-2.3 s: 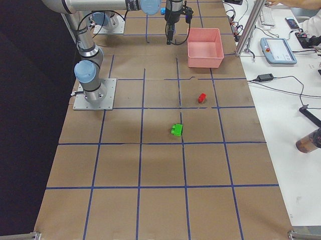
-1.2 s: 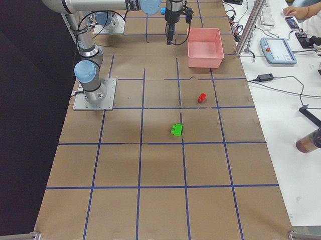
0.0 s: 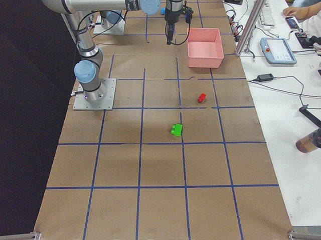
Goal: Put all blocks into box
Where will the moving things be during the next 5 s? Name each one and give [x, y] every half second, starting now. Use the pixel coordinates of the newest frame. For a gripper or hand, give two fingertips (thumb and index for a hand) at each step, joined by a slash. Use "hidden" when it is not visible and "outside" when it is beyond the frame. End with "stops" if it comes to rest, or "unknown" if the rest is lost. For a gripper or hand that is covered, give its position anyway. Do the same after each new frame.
blue block: [164, 11] [164, 11] [164, 11] hidden hidden hidden [175, 4] [176, 4] [176, 4] [186, 10] [196, 16]
right gripper: [169, 44]/[170, 40] [169, 44]/[170, 40] [170, 48]/[171, 43] [174, 60]/[175, 55] [177, 72]/[178, 67] [179, 102]/[180, 96] [180, 132]/[181, 126] [176, 134]/[178, 127] [172, 136]/[175, 129] [174, 137]/[176, 130] [176, 138]/[177, 131]
left gripper: outside outside outside outside outside outside [175, 8]/[176, 4] [176, 8]/[177, 4] [176, 9]/[177, 4] [186, 15]/[187, 10] [196, 21]/[197, 16]
human hand: [287, 14]/[283, 13] [287, 14]/[283, 13] [288, 15]/[284, 14] [291, 17]/[288, 17] [293, 18]/[292, 20] [293, 18]/[291, 20] [292, 18]/[290, 20] [291, 17]/[289, 17] [291, 15]/[288, 15] [289, 15]/[286, 15] [288, 15]/[284, 15]

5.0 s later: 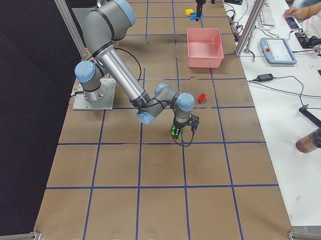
green block: [176, 131] [185, 111] [193, 92] [200, 70] [206, 49] [206, 48] [205, 51] [205, 54] [205, 54] [205, 54] hidden
blue block: [196, 17] hidden hidden hidden [201, 47] [201, 47] [201, 47] [201, 47] [201, 47] [201, 47] hidden
yellow block: [189, 12] [189, 12] [189, 12] hidden hidden hidden hidden hidden hidden hidden [206, 26]
right gripper: [176, 138]/[177, 131] [186, 118]/[186, 112] [196, 98]/[196, 93] [202, 76]/[202, 71] [209, 54]/[209, 50] [210, 51]/[210, 46] [211, 52]/[211, 47] [212, 53]/[211, 47] [213, 62]/[207, 53] [213, 73]/[204, 62] [210, 89]/[202, 79]
left gripper: [197, 21]/[198, 17] [200, 25]/[201, 20] [204, 29]/[204, 24] outside outside outside outside outside outside outside [203, 32]/[204, 27]

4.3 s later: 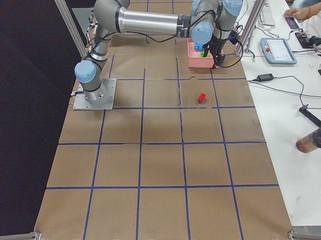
red block: [202, 98] [202, 98] [202, 98] [202, 98] [202, 97] [203, 94] [208, 76] [211, 65] hidden hidden hidden
yellow block: hidden hidden [206, 28] [204, 33] [203, 39] [201, 43] hidden hidden hidden [201, 43] [201, 43]
right gripper: [214, 68]/[205, 56] [211, 84]/[203, 73] [208, 96]/[202, 86] [207, 97]/[201, 90] [206, 98]/[201, 93] [206, 97]/[202, 93] [210, 79]/[207, 76] [211, 66]/[208, 62] [205, 59]/[204, 55] [200, 52]/[201, 48] [196, 50]/[197, 46]
left gripper: outside outside [201, 30]/[203, 25] [195, 23]/[197, 19] [190, 17]/[191, 13] [185, 11]/[186, 7] outside outside outside outside outside

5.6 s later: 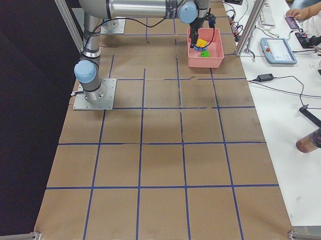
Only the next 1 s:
right gripper: [192, 48]/[193, 44] [175, 46]/[176, 42] [173, 45]/[174, 40]

